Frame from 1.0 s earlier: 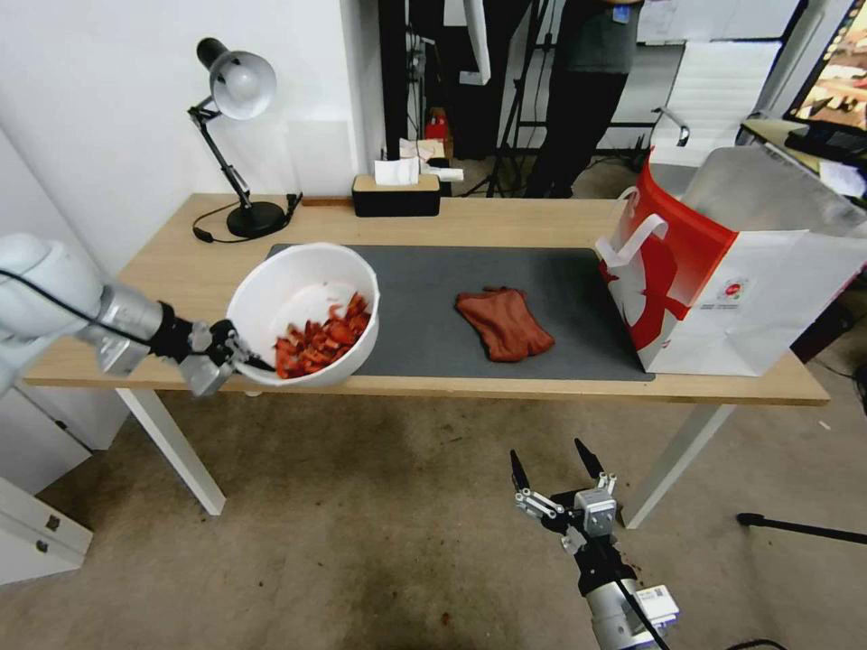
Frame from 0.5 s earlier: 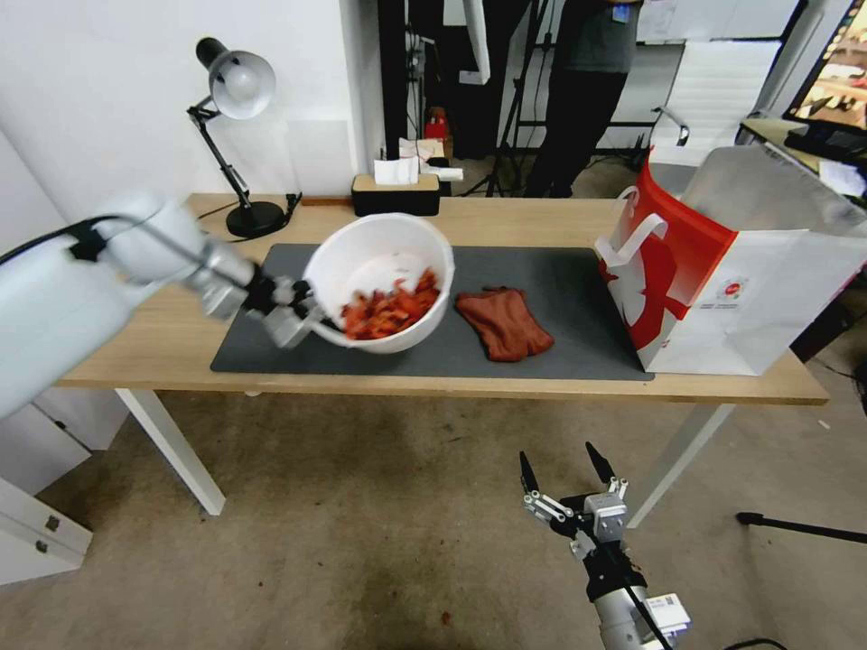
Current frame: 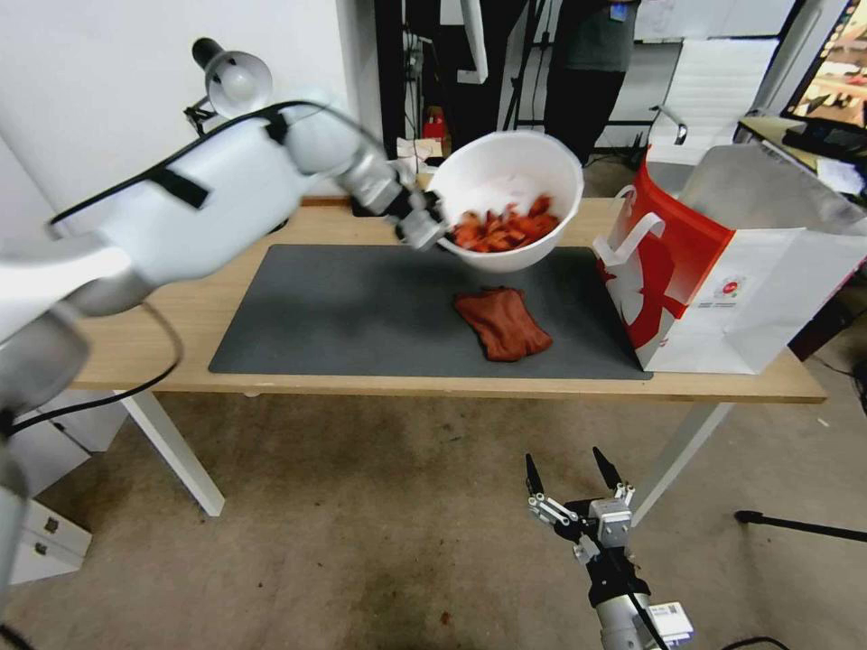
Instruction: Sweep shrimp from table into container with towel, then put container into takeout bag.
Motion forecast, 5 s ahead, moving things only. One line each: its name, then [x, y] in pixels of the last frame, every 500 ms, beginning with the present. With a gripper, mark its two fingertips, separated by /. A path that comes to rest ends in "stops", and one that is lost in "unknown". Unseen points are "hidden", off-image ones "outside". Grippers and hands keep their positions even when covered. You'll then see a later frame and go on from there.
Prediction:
white plastic container: [505, 202] [561, 161] [638, 92] [709, 80] [721, 125] [728, 174] [712, 227] [699, 240] stops
pile of red shrimp: [504, 229] [561, 190] [646, 121] [710, 121] [714, 162] [718, 195] hidden hidden hidden hidden hidden
robot's left gripper: [453, 250]/[453, 250] [516, 215]/[516, 215] [592, 168]/[592, 168] [652, 166]/[652, 166] [661, 213]/[661, 214] [666, 213]/[653, 226] [696, 189]/[653, 239] [720, 139]/[665, 210] [626, 137]/[596, 206] [441, 138]/[473, 189] [300, 170]/[359, 195]
robot's right gripper: [595, 450]/[530, 457] [599, 456]/[534, 461] [601, 458]/[536, 463] [606, 465]/[541, 469] [607, 466]/[541, 470] [608, 462]/[543, 466] [605, 462]/[541, 466] [604, 460]/[540, 464] [595, 454]/[535, 458] stops

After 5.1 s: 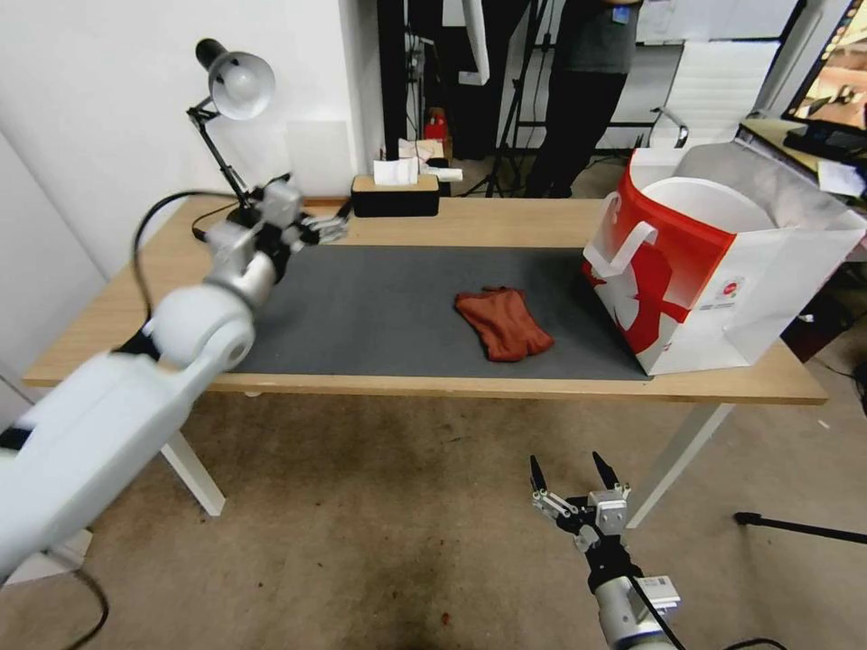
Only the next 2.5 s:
robot's left gripper: [283, 183]/[344, 205] [231, 280]/[296, 292] [201, 395]/[267, 397] [215, 413]/[280, 414] stops
robot's right gripper: [595, 454]/[534, 458] [591, 446]/[531, 451] [594, 420]/[533, 426] [599, 408]/[535, 417] stops

